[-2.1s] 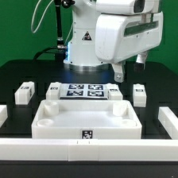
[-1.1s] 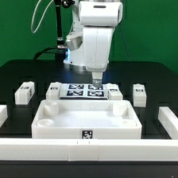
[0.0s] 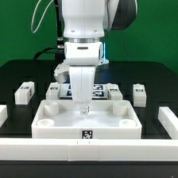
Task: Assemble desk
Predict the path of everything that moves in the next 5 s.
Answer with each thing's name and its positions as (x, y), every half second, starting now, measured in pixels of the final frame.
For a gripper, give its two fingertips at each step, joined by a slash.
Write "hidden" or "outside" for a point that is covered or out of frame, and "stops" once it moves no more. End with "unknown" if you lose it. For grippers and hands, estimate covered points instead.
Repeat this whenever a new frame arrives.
white square tabletop: (87, 120) (86, 121) (85, 121) (87, 122) (101, 124) (114, 126) (116, 127) stops
gripper: (84, 113)/(85, 102) (84, 110)/(85, 106) (85, 108)/(85, 107) (83, 108)/(83, 107) (99, 113)/(99, 112) (114, 113)/(114, 112) (112, 114)/(111, 113) (112, 119)/(110, 108) (112, 120)/(110, 108) (113, 119)/(112, 107) (125, 110)/(140, 100)

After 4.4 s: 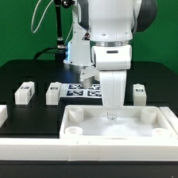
white table leg with tags: (139, 95) (139, 95) (139, 95) (139, 95) (139, 95) (139, 95) (139, 95) (139, 95) (142, 95) (143, 94) (144, 82)
gripper: (112, 120)/(111, 108) (123, 110)/(136, 101) (124, 108)/(144, 100) (134, 95)/(163, 92) (133, 89)/(161, 89) (132, 88)/(159, 88) (134, 91)/(161, 92) (134, 95)/(159, 96) (135, 95)/(157, 96) (141, 95)/(152, 96) (140, 78)/(152, 78)

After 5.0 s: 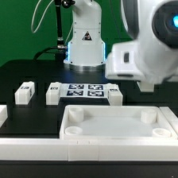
white table leg with tags: (144, 82) (144, 69) (151, 66) (157, 62) (166, 60) (170, 67) (165, 81) (164, 92) (165, 100) (168, 104) (169, 105)
gripper: (140, 78)/(152, 78) (140, 68)/(154, 68) (146, 41)/(162, 39) (155, 35)/(172, 33) (158, 41)/(176, 39) (161, 45)/outside (154, 64)/(170, 62) (155, 76)/(171, 74) (156, 82)/(172, 80) (160, 87)/(176, 85) (155, 88)/outside

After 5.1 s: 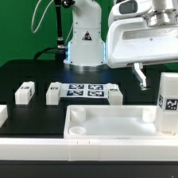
white table leg with tags: (169, 105) (169, 105) (169, 105) (169, 105) (166, 106) (164, 106) (167, 106) (168, 106) stops
gripper: (154, 88)/outside (150, 88)/outside (161, 88)/outside (149, 93)/outside (152, 93)/(173, 91) (156, 92)/(173, 92) (164, 93)/(176, 95) (167, 93)/outside (151, 91)/outside (151, 94)/outside (162, 95)/outside

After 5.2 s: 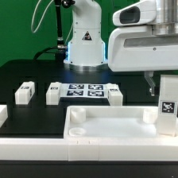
gripper: (160, 95)/outside (165, 93)/(176, 96) (169, 93)/outside (158, 92)/outside (151, 95)/outside (162, 94)/outside (161, 93)/(176, 95) (166, 92)/(175, 96) (157, 91)/outside (150, 94)/outside (154, 95)/outside

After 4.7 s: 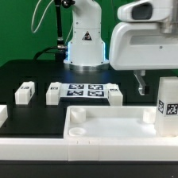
white square tabletop: (120, 128) (120, 128) (119, 128) (119, 128) (118, 127) (115, 125) (113, 123) stops
white table leg with tags: (169, 109) (168, 109) (167, 109) (167, 109) (167, 109) (161, 108) (156, 108) stops
gripper: (151, 94)/outside (159, 94)/outside (159, 93)/(176, 95) (160, 93)/(173, 96) (164, 92)/(171, 96) (169, 92)/(168, 97) (169, 91)/(166, 98) (174, 61)/(173, 64) (173, 59)/(173, 62) (160, 59)/(167, 61) (150, 62)/(169, 62)

